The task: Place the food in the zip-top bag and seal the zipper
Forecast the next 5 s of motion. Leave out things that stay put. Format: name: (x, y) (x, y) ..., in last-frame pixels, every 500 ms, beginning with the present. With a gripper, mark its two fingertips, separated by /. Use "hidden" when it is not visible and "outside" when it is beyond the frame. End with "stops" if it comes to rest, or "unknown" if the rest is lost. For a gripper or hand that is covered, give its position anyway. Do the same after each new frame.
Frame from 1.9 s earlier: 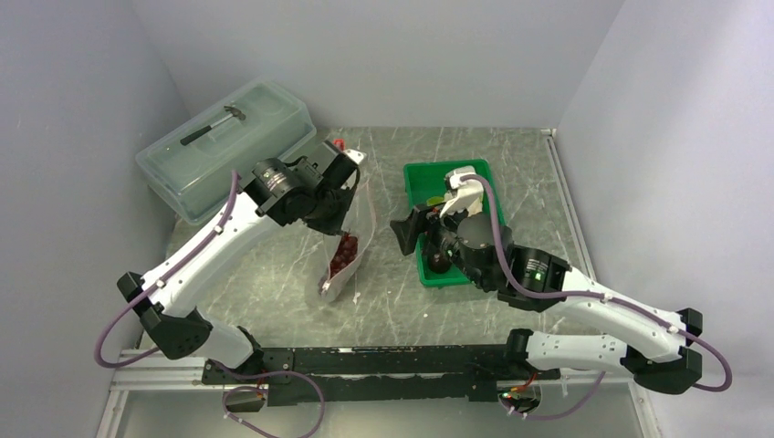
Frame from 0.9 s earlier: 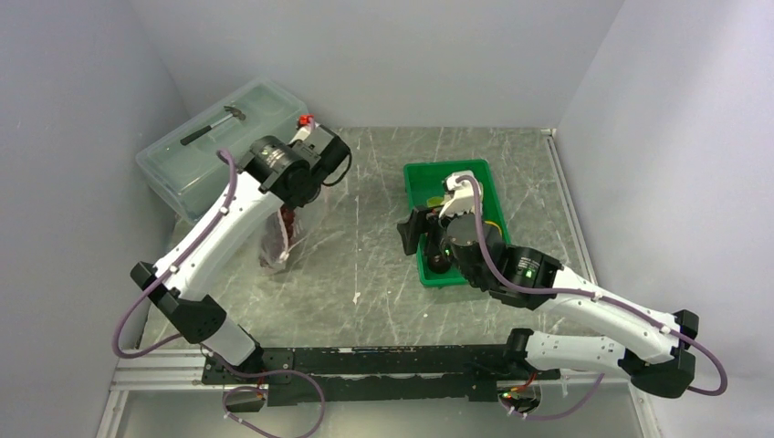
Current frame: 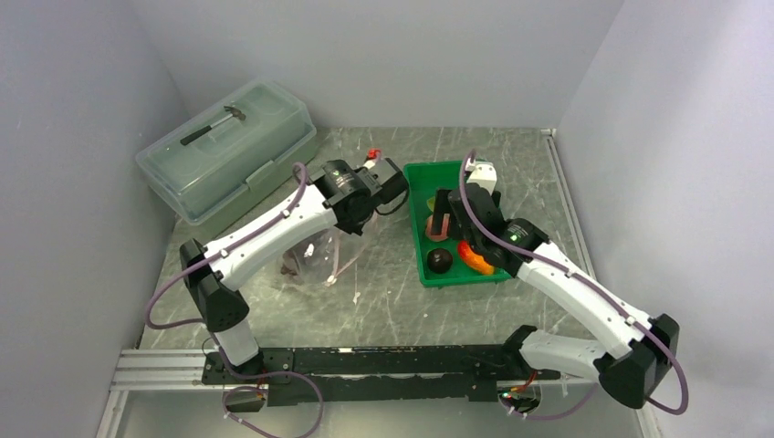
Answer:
dark red grape bunch: (294, 260) (295, 262) (295, 265) (294, 267) (294, 267) (294, 267) (299, 266) (304, 266) (311, 267) stops
pink peach: (438, 227) (438, 227) (438, 227) (438, 227) (438, 227) (439, 212) (431, 204) (422, 207) (402, 221) (390, 228) (396, 225)
robot's right gripper: (437, 218)/(471, 220) (433, 230)/(466, 234) (428, 230)/(460, 236) (429, 219)/(460, 227) (427, 226)/(453, 232) (431, 214)/(453, 221) (427, 204)/(447, 209) (421, 213)/(435, 209) (397, 231)/(410, 225) (383, 235)/(398, 227) (393, 235)/(409, 225)

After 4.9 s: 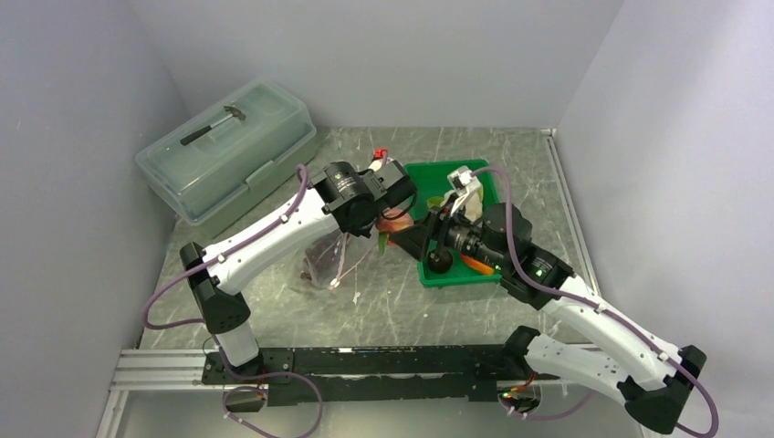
clear zip-top bag: (336, 253) (342, 254) (349, 258) (358, 269) (386, 292) (390, 294) (391, 294) (385, 296) stops
dark red grape bunch: (311, 267) (329, 257) (338, 256) (333, 270) (351, 264) (357, 263) (356, 264) (351, 282) (350, 285) (349, 287) (357, 291)
pink peach: (395, 225) (400, 224) (403, 224) hidden (467, 267) (460, 279) (450, 277) (443, 273) (448, 270) (453, 269) (443, 265)
robot's left gripper: (349, 224)/(349, 224) (344, 218)/(344, 218) (346, 217)/(346, 217) (362, 228)/(362, 228) (413, 268)/(413, 268) (418, 272)/(418, 272) (416, 270)/(416, 270) (416, 267)/(416, 267) (412, 264)/(412, 265) (415, 268)/(415, 268) (415, 272)/(415, 273)
robot's right gripper: (391, 235)/(408, 225) (399, 235)/(417, 226) (401, 231)/(419, 220) (417, 232)/(436, 222) (465, 260)/(487, 259) (458, 275)/(476, 279) (444, 273)/(461, 277) (437, 267)/(455, 273) (446, 267)/(465, 272) (453, 269)/(470, 270) (435, 260)/(451, 261)

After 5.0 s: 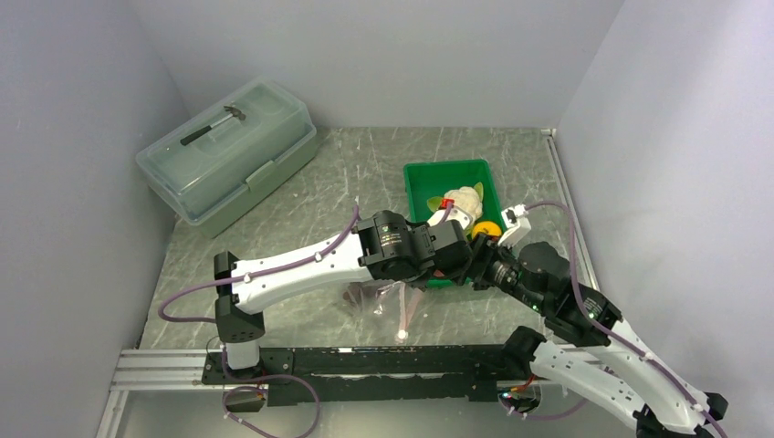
clear zip-top bag: (386, 300) (385, 296) (382, 289) (375, 296) (368, 302) (361, 306) (359, 295) (358, 294) (363, 289) (362, 282) (359, 279)
dark red grape bunch: (358, 292) (359, 294) (358, 301) (350, 308) (342, 316) (336, 320) (343, 309) (342, 304) (350, 305) (355, 304) (356, 298)
pink peach: (443, 265) hidden hidden hidden hidden hidden (362, 277) (366, 274) (360, 262) (352, 267) (340, 293)
robot's left gripper: (414, 272)/(415, 273) (413, 272)/(413, 272) (409, 264)/(411, 266) (402, 254)/(403, 255) (391, 253)/(392, 254) (384, 253)/(385, 254) (388, 248)/(390, 249) (378, 240)/(380, 241) (374, 235)/(376, 236) (362, 225)/(363, 225) (360, 224)/(361, 224)
robot's right gripper: (433, 260)/(450, 261) (422, 248)/(438, 253) (407, 246)/(425, 251) (412, 249)/(429, 251) (393, 259)/(408, 260) (374, 282)/(388, 277) (365, 282)/(376, 273) (362, 272)/(384, 263) (367, 258)/(393, 250) (371, 251)/(394, 245) (381, 253)/(397, 254)

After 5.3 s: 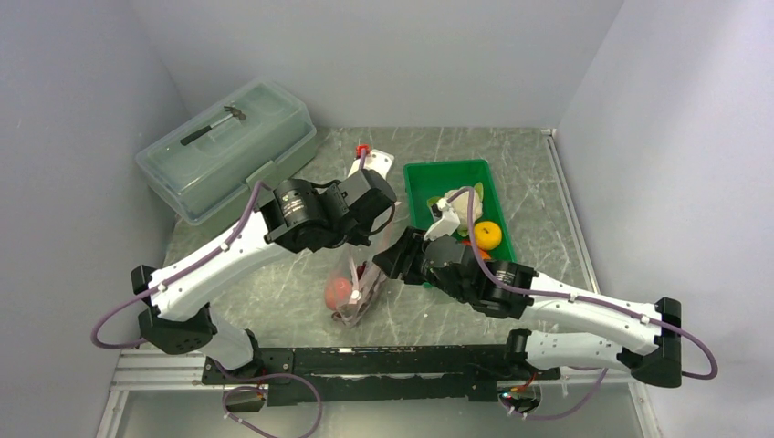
clear zip-top bag: (359, 279) (358, 280) (357, 281) (354, 277) (351, 249) (343, 258) (337, 266) (341, 265) (343, 264) (341, 266) (339, 269)
dark red grape bunch: (356, 295) (355, 295) (354, 294) (351, 279) (347, 257) (323, 261) (303, 265) (304, 266) (303, 269) (300, 274) (297, 278)
pink peach: (341, 293) (341, 293) (341, 293) (337, 292) (333, 275) (311, 272) (293, 270) stops
robot's left gripper: (360, 225)/(361, 225) (360, 227)/(361, 227) (357, 228)/(358, 228) (346, 225)/(347, 226) (316, 202)/(317, 202) (304, 191)/(304, 191) (331, 219)/(331, 219) (344, 223)/(344, 223) (349, 228)/(349, 228) stops
robot's right gripper: (375, 257)/(390, 259) (376, 249)/(385, 251) (376, 248)/(376, 248) (383, 234)/(383, 234) (391, 217)/(392, 217) (380, 218)/(380, 218) (405, 251)/(405, 251) (408, 260)/(408, 260) (409, 255)/(419, 256) (422, 242)/(441, 243) (437, 245)/(466, 247)

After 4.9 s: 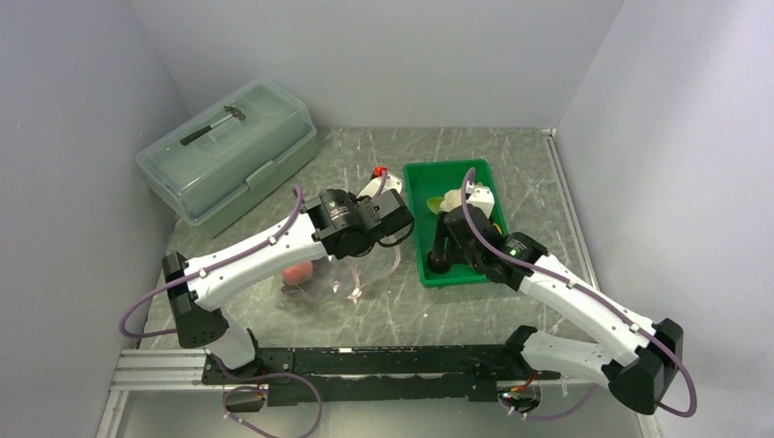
dark purple plum: (439, 260) (439, 260) (439, 260) (438, 258) (435, 231) (415, 236) (394, 243) hidden (358, 267) hidden hidden
robot's right gripper: (436, 244)/(464, 247) (431, 254)/(460, 257) (430, 259)/(457, 263) (430, 256)/(452, 259) (430, 231)/(452, 236) (414, 227)/(432, 229) (390, 237)/(406, 237) (371, 239)/(388, 238) (364, 239)/(383, 239) (358, 236)/(380, 237) (373, 230)/(395, 231)

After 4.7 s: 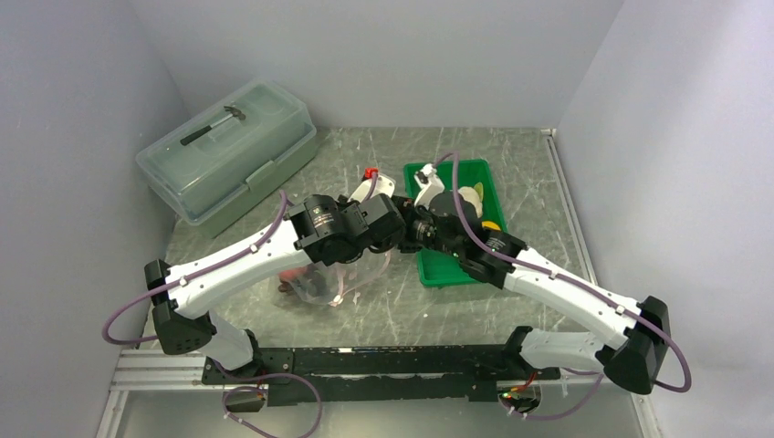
red-orange mango: hidden (475, 258) (475, 258) (475, 258) (476, 258) (476, 258) (465, 258) (446, 260) (451, 260) stops
robot's right gripper: (361, 233)/(382, 235) (390, 230)/(414, 231) (431, 226)/(464, 228) (458, 235)/(495, 238) (461, 250)/(496, 255) (461, 252)/(495, 260) (449, 250)/(478, 258) (436, 245)/(465, 257) (434, 249)/(467, 253) (438, 256)/(469, 255) (439, 261)/(462, 259)

